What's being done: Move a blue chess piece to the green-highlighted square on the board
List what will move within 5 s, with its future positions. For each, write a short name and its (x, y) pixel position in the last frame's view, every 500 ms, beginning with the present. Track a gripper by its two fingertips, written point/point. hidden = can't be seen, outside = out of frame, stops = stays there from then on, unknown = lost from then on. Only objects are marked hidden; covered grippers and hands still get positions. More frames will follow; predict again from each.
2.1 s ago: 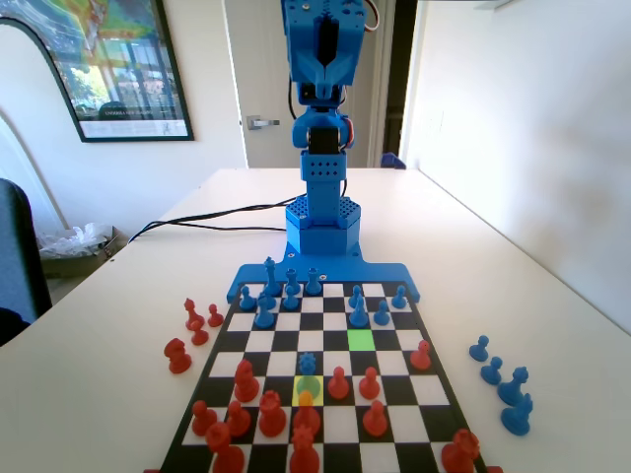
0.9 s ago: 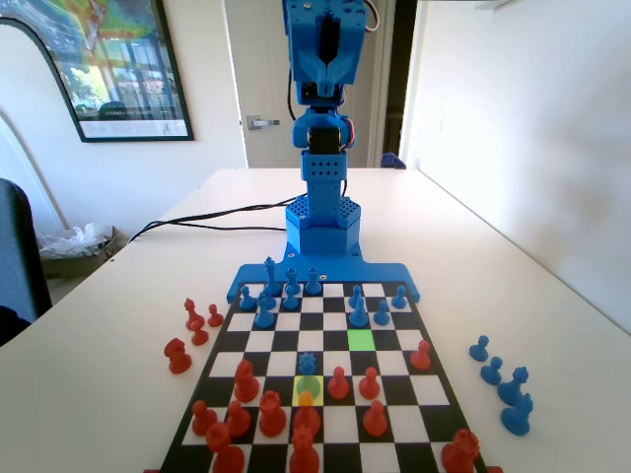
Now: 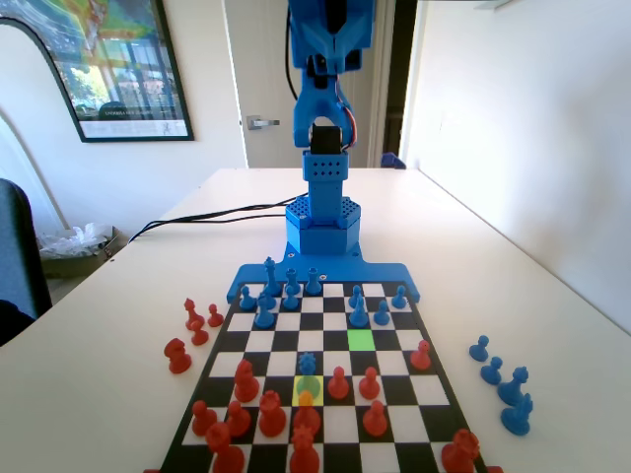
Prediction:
gripper: (323, 132)/(324, 132) (287, 222)/(289, 222) (256, 300)/(259, 301) (283, 350)/(297, 355) (302, 366)/(316, 371) (293, 377)/(309, 384) (294, 388)/(310, 394) (295, 393)/(311, 400) (305, 392)/(321, 398) (302, 393)/(309, 396) (302, 382)/(309, 384)

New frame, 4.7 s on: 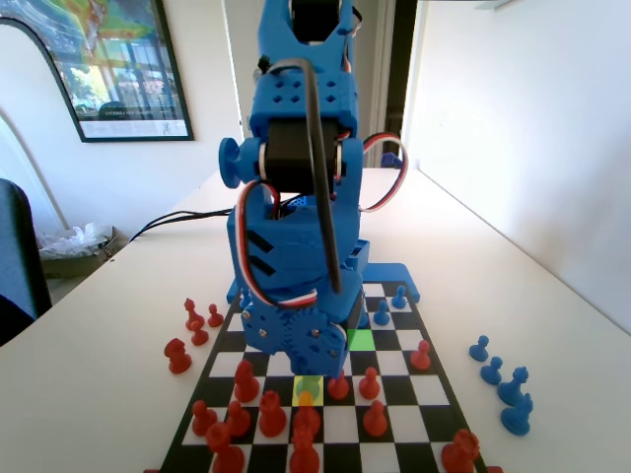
blue chess queen: (309, 377) (308, 371) (314, 317) (335, 276) (357, 285) (369, 303) (368, 323) (362, 326) stops
gripper: (301, 394)/(308, 396) (303, 365)/(310, 368) (315, 308)/(322, 310) (348, 281)/(355, 282) (364, 298)/(370, 299) (358, 325)/(364, 326) (357, 339)/(364, 340) stops

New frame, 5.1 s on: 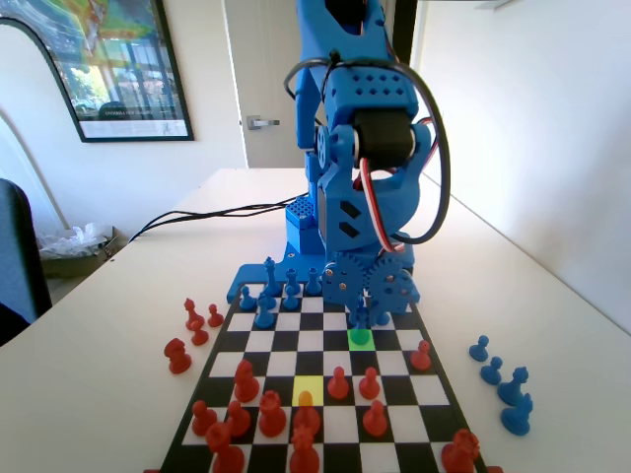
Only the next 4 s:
gripper: (354, 340)/(361, 341) (348, 344)/(363, 346) (358, 326)/(377, 329) (366, 260)/(367, 260) (341, 138)/(342, 137) (328, 122)/(329, 122) (326, 140)/(327, 140) (320, 123)/(327, 124) (318, 124)/(326, 124)

